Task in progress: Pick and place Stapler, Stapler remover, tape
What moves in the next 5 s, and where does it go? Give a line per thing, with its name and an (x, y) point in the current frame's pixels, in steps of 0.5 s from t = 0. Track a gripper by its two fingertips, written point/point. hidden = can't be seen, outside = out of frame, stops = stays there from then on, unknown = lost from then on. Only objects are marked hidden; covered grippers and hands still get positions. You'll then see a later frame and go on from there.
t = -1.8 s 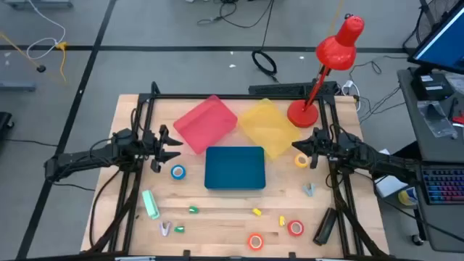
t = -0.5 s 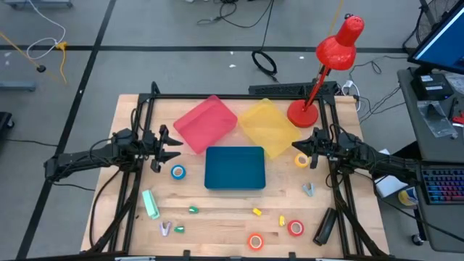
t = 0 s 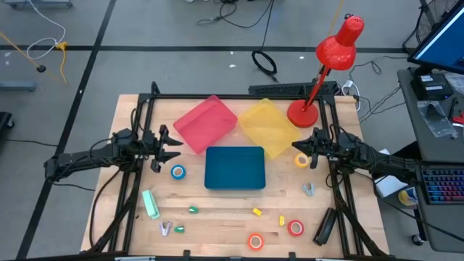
robot's left gripper: (183, 144)/(181, 153) (183, 144)/(181, 153) (183, 144)/(181, 153) (178, 137)/(175, 146) (181, 142)/(180, 148) (179, 176)/(182, 178) (189, 175)/(191, 177) (180, 186)/(185, 185) (149, 208)/(159, 207) (145, 209)/(155, 208) (142, 203)/(152, 202)
robot's right gripper: (292, 144)/(292, 144) (292, 144)/(292, 144) (292, 144)/(292, 144) (292, 144)/(292, 144) (292, 144)/(292, 144) (292, 144)/(292, 144) (292, 144)/(292, 144) (293, 141)/(293, 141) (295, 135)/(295, 135) stops

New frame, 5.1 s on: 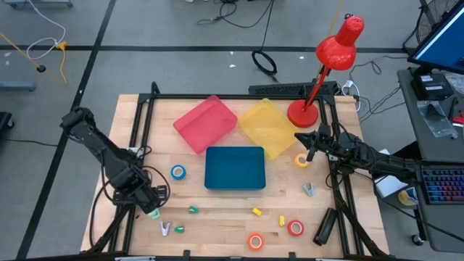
mint green stapler: (151, 204) (151, 204) (151, 204) (151, 204) (149, 204) (149, 204) (150, 204) (150, 203) (151, 200) (152, 198) (154, 195)
robot's left gripper: (140, 203)/(150, 202) (139, 200)/(149, 199) (141, 203)/(158, 200) (144, 206)/(160, 204) (145, 209)/(159, 206) (141, 210)/(156, 208) (142, 210)/(156, 209) (144, 208)/(158, 207) (151, 203)/(159, 203) (153, 201)/(158, 200) (152, 197)/(157, 197)

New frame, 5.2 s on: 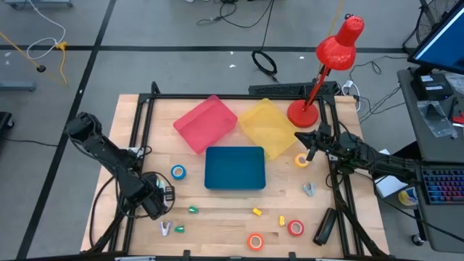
mint green stapler: (154, 194) (158, 194) (178, 180) (198, 161) (211, 148) (216, 139) (219, 127) (222, 124) (224, 123) (227, 121) (228, 120)
robot's left gripper: (152, 198)/(157, 198) (154, 199)/(159, 199) (175, 185)/(178, 186) (196, 161)/(199, 164) (205, 145)/(208, 150) (209, 132)/(210, 137) (215, 121)/(214, 124) (220, 119)/(220, 122) (223, 117)/(223, 120) stops
robot's right gripper: (295, 134)/(295, 134) (299, 127)/(299, 127) (295, 130)/(295, 130) (272, 142)/(271, 139) (252, 137)/(252, 129) (239, 127)/(242, 117) (234, 127)/(237, 114) (234, 124)/(237, 111) (232, 124)/(235, 112) (229, 128)/(232, 116) (228, 125)/(230, 118)

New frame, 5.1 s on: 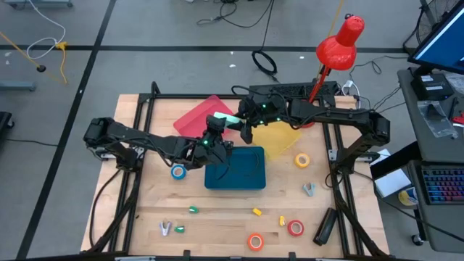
mint green stapler: (228, 120) (231, 120) (237, 117) (257, 109) (268, 115) (273, 119) (276, 123) stops
robot's left gripper: (225, 118)/(225, 121) (224, 117)/(224, 120) (213, 107)/(217, 116) (202, 107)/(212, 116) (199, 131)/(208, 142) (185, 144)/(196, 152) (183, 150)/(195, 157) (185, 152)/(196, 159) (185, 154)/(196, 161) (185, 153)/(196, 161) (186, 146)/(198, 154)
robot's right gripper: (229, 125)/(230, 119) (230, 125)/(231, 120) (234, 123)/(236, 118) (257, 113)/(260, 109) (265, 118)/(268, 115) (270, 119)/(274, 117) (271, 122)/(275, 120) (274, 125)/(278, 123) (272, 127)/(279, 123) (274, 120)/(280, 116) (297, 165)/(300, 162)

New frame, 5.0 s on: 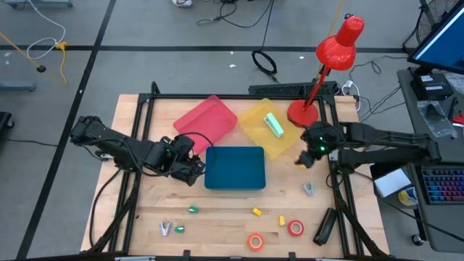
robot's right gripper: (297, 165)/(300, 162) (319, 185)/(325, 185) (330, 206)/(338, 206) (326, 222)/(333, 222) (329, 226)/(336, 226) (327, 224)/(335, 223) (325, 225)/(339, 223) (327, 225)/(341, 223) (322, 226)/(336, 224) (321, 224)/(332, 222) (323, 224)/(330, 223)

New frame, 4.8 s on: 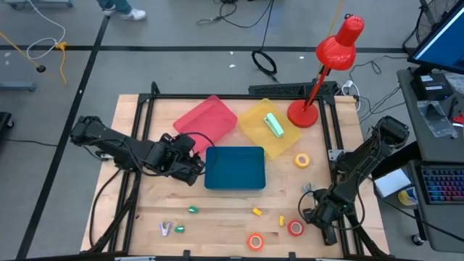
black stapler: (326, 228) (328, 231) (307, 220) (286, 193) (271, 150) (267, 124) (268, 121) (269, 124) stops
robot's right gripper: (323, 223)/(330, 222) (324, 227)/(331, 226) (306, 226)/(310, 226) (277, 192)/(280, 191) (262, 147)/(265, 144) (266, 119)/(270, 117) (265, 123)/(270, 120) (266, 124)/(270, 121) (267, 129)/(271, 126) stops

